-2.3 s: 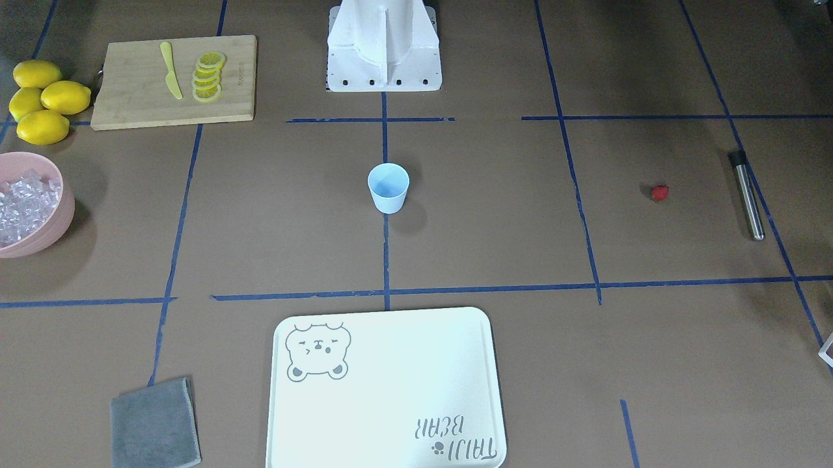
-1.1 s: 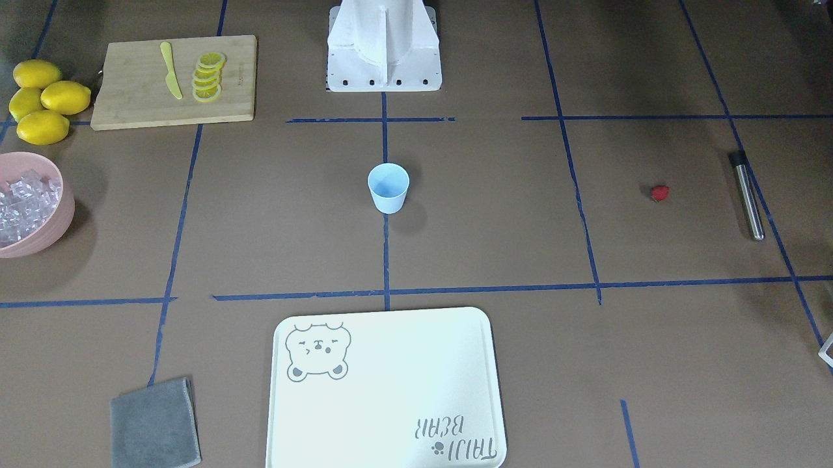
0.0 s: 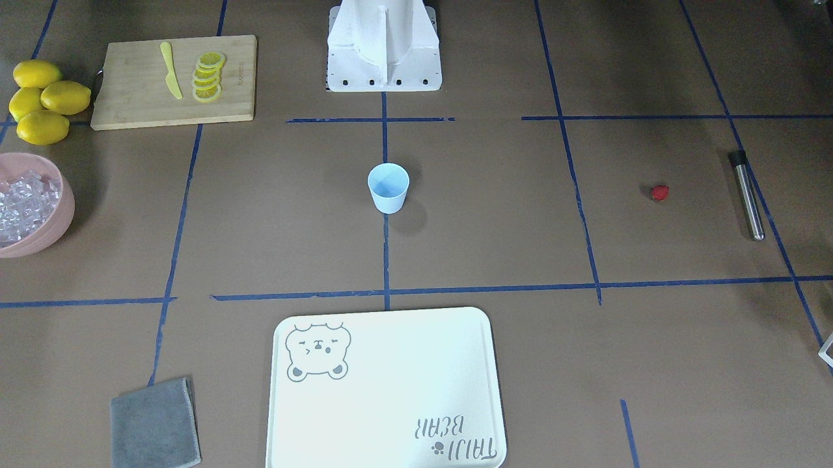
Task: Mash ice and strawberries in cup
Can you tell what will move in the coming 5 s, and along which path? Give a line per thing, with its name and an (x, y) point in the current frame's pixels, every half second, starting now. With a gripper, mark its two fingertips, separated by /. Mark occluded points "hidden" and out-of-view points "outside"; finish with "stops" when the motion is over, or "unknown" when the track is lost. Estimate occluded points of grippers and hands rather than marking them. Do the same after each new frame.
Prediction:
robot's right gripper: outside outside (5, 185)/outside (4, 186)/outside (3, 186)/outside (10, 188)/outside (12, 189)/outside (10, 190)/outside outside outside outside

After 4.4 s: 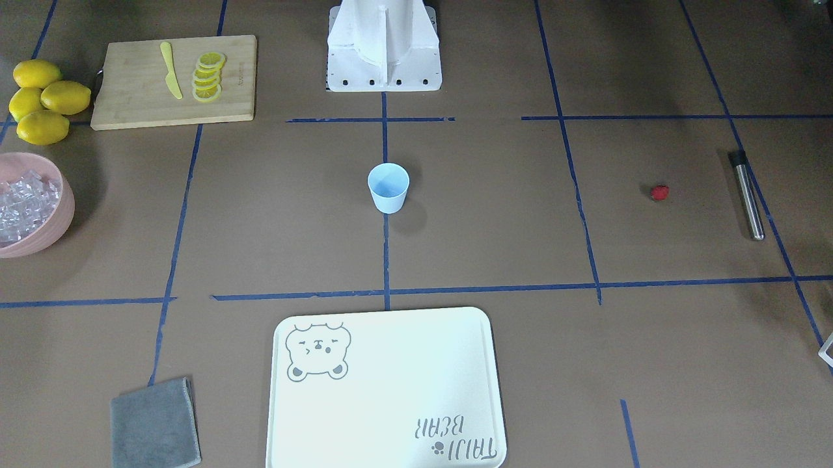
clear ice cube: hidden (8, 179) (83, 173) (214, 162) (344, 151) (380, 158) (383, 171) (385, 185) hidden hidden hidden
robot's left gripper: outside outside outside outside outside outside outside outside outside outside outside/(806, 129)
robot's right gripper: outside outside (133, 168)/(118, 171) (314, 137)/(301, 139) (378, 139)/(366, 140) (395, 161)/(384, 162) (395, 165)/(384, 166) (397, 164)/(383, 165) (413, 159)/(368, 161) (415, 152)/(366, 156) (374, 160)/(320, 164)

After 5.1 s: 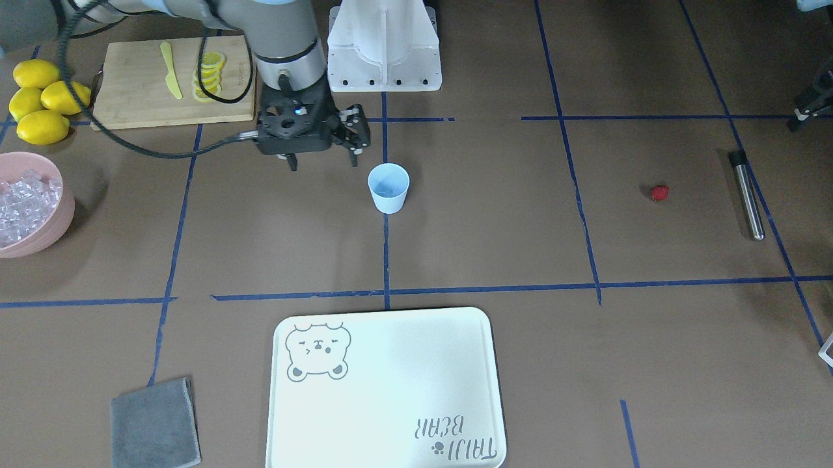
clear ice cube: (22, 190) (22, 190) (22, 190) (22, 190) (22, 190) (22, 190) (22, 190) (22, 190) (18, 184) (11, 175) (14, 167)
robot's left gripper: outside/(793, 129) (829, 129)/(778, 128) (826, 130)/(774, 128) stops
robot's right gripper: (349, 163)/(294, 167) (151, 180)/(87, 190) (28, 169)/outside (16, 173)/outside (27, 177)/outside (41, 178)/(1, 191) (43, 179)/(7, 191) (43, 180)/(9, 191) (40, 184)/(17, 191) (26, 181)/(14, 186) (19, 162)/(5, 167)

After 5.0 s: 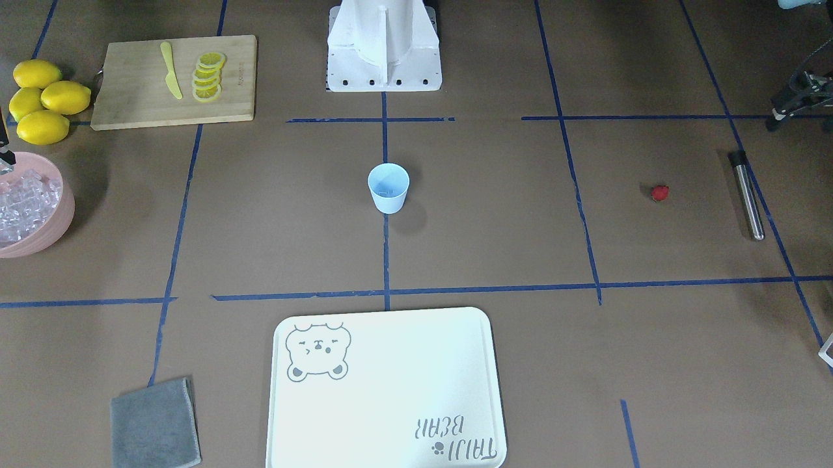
clear ice cube: (5, 166) (127, 172) (254, 166) (362, 161) (374, 166) (384, 170) hidden hidden hidden hidden hidden
robot's right gripper: (16, 162)/(3, 167) (127, 170)/(114, 174) (310, 163)/(298, 165) (375, 159)/(364, 161) (391, 166)/(380, 167) (392, 167)/(380, 169) (409, 161)/(367, 167) (400, 168)/(351, 174) (245, 184)/(188, 193) (62, 165)/(1, 178) (13, 164)/outside

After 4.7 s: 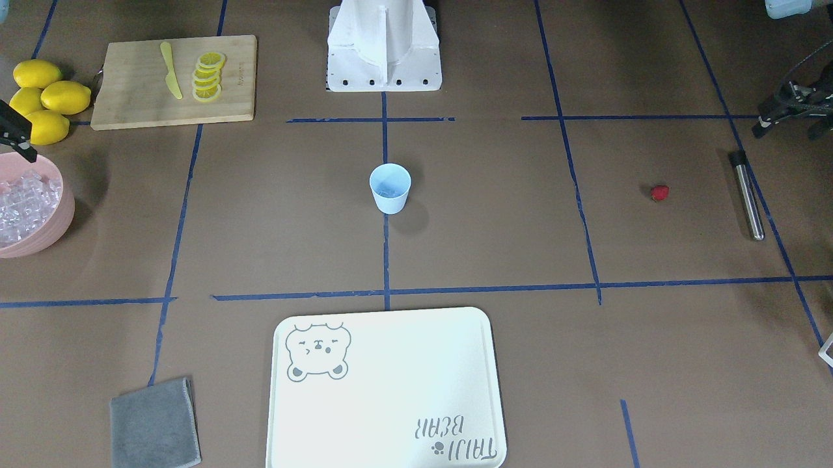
robot's right gripper: (35, 160)/outside (8, 169)/outside (5, 187)/outside (10, 198)/outside (22, 204)/outside (25, 204)/outside (28, 204)/outside (28, 206)/outside (27, 207)/outside (22, 210)/(2, 218) (7, 204)/outside

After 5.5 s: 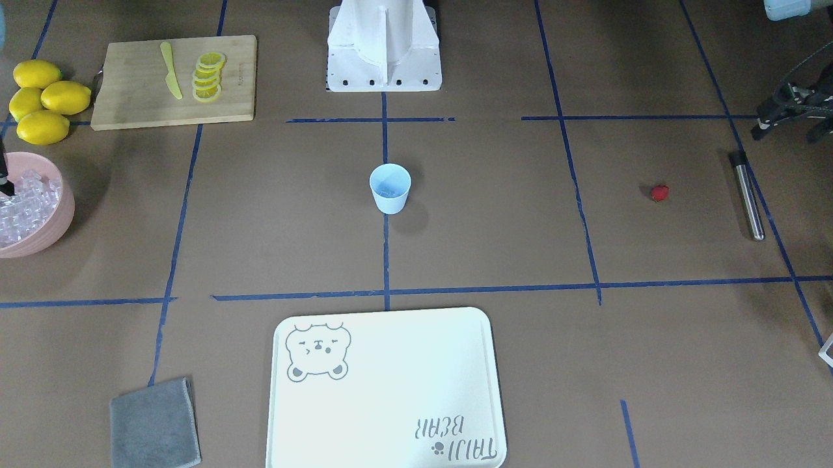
clear ice cube: (5, 198) (198, 187) (343, 178) (371, 174) (385, 177) (389, 184) (392, 189) stops
robot's left gripper: (806, 140)/(756, 137) (807, 141)/(757, 138) (807, 143)/(758, 141) (807, 143)/(758, 141) (807, 144)/(758, 142) (807, 144)/(758, 142) (807, 144)/(757, 142) (802, 146)/(753, 143) (754, 158)/(708, 157) (712, 188)/(672, 188) (688, 194)/(649, 194)
robot's right gripper: (20, 193)/(5, 197) (223, 189)/(210, 192) (365, 172)/(354, 173) (386, 170)/(375, 171) (392, 170)/(380, 171) (395, 170)/(382, 171) (407, 166)/(370, 169) (413, 162)/(364, 167) (403, 165)/(350, 170) (383, 170)/(329, 174) (361, 168)/(307, 172)

